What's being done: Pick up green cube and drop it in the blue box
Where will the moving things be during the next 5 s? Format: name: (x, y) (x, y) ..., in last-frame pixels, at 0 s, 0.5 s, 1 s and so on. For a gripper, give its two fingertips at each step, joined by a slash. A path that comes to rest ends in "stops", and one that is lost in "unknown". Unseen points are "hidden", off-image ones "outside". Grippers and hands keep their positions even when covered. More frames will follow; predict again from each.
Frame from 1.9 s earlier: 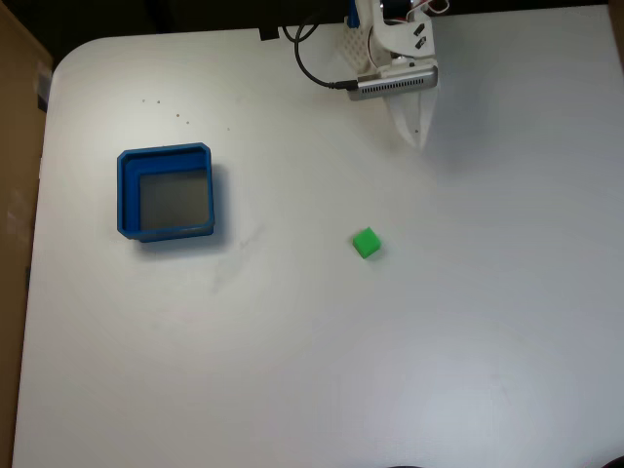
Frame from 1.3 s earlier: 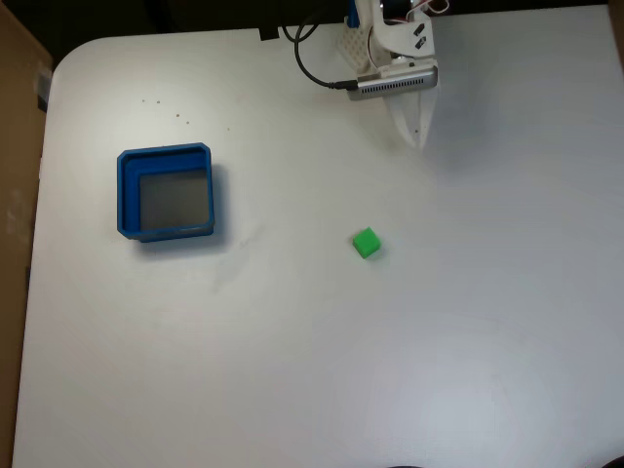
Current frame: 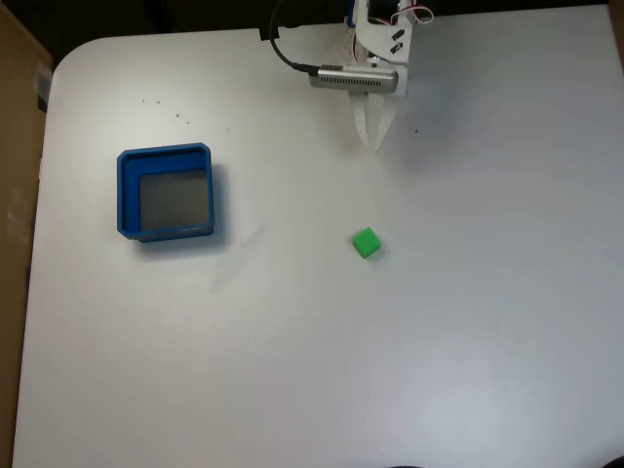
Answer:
gripper: (370, 150)/(370, 150) (370, 151)/(370, 151) (369, 151)/(369, 151) (366, 178)/(366, 178) (361, 217)/(361, 217) (359, 234)/(342, 234) (359, 235)/(335, 231) (366, 226)/(342, 220) (371, 239)/(340, 229) (391, 242)/(360, 234) (391, 259)/(360, 251)

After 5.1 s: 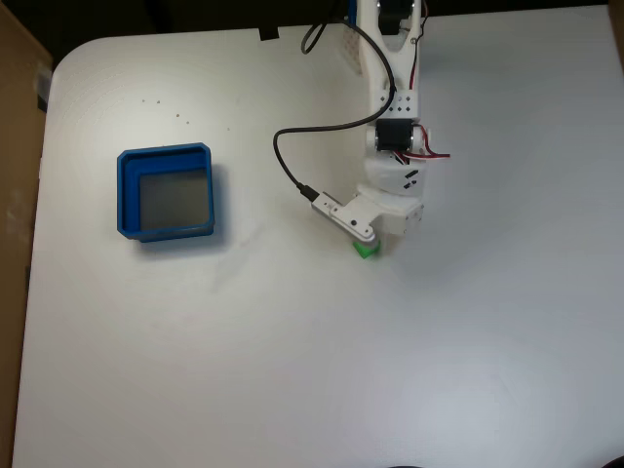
green cube: (367, 243) (367, 243) (367, 243) (367, 244) (369, 248) (365, 249) (351, 246) (317, 233) (256, 204) (196, 176) (153, 165)
gripper: (391, 259)/(360, 251) (388, 259)/(357, 251) (384, 259)/(354, 251) (384, 260)/(357, 252) (381, 259)/(368, 255) (381, 259)/(368, 255) (362, 258)/(350, 254) (330, 242)/(317, 237) (262, 216)/(251, 209) (197, 175)/(187, 167) (154, 173)/(143, 163)

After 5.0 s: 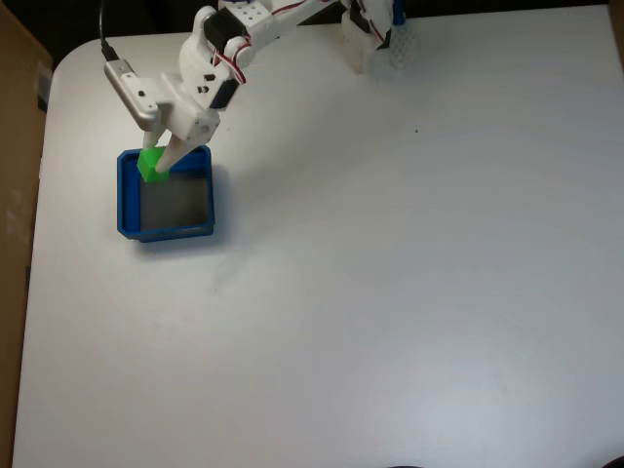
green cube: (153, 165) (159, 183) (156, 179) (161, 183) (177, 212) stops
gripper: (154, 173)/(143, 163) (157, 193)/(147, 184) (153, 189)/(144, 180) (156, 192)/(147, 183) (157, 193)/(147, 183) (157, 194)/(142, 179) (142, 175)/(126, 158) (166, 137)/(149, 121) (199, 101)/(194, 96) (238, 79)/(235, 77) (268, 91)/(265, 88)

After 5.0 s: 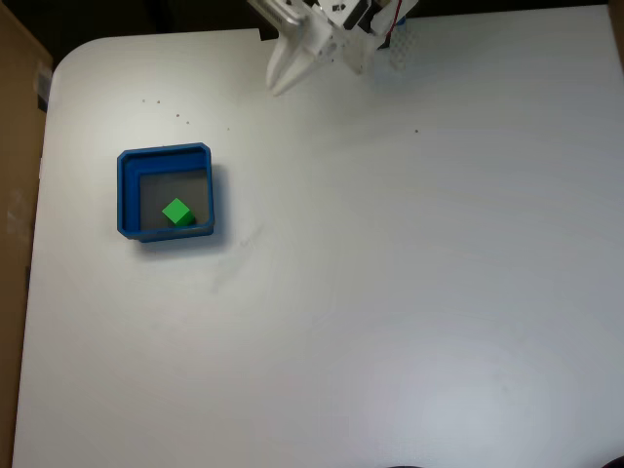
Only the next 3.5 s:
gripper: (268, 91)/(265, 88) (278, 102)/(276, 100) (311, 134)/(308, 133) (349, 148)/(346, 147) (396, 151)/(393, 151) (409, 150)/(406, 150) stops

